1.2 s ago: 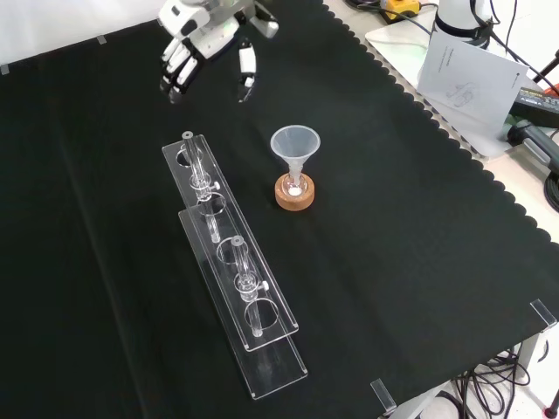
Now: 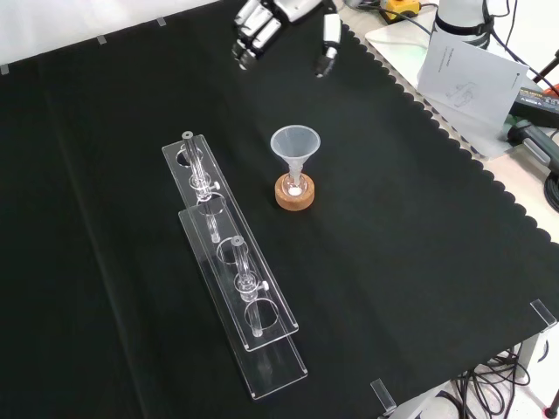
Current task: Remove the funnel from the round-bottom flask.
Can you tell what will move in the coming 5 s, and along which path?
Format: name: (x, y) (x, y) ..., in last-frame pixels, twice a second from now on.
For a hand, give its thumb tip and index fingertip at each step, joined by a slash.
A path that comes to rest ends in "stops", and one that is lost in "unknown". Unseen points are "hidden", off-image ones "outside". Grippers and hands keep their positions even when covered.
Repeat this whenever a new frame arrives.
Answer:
translucent plastic funnel: (295, 149) (295, 149) (295, 149) (295, 149) (295, 149) (295, 149) (295, 149) (295, 149) (296, 147) (298, 136) (300, 125)
white five-fingered robot hand: (320, 75)/(245, 66) (341, 91)/(262, 89) (362, 107)/(279, 111) (356, 126)/(277, 133) (348, 135)/(269, 143) (343, 141)/(266, 150) (340, 148)/(264, 158) (336, 153)/(264, 164) (331, 154)/(264, 163) (331, 145)/(266, 150) (330, 136)/(267, 136)

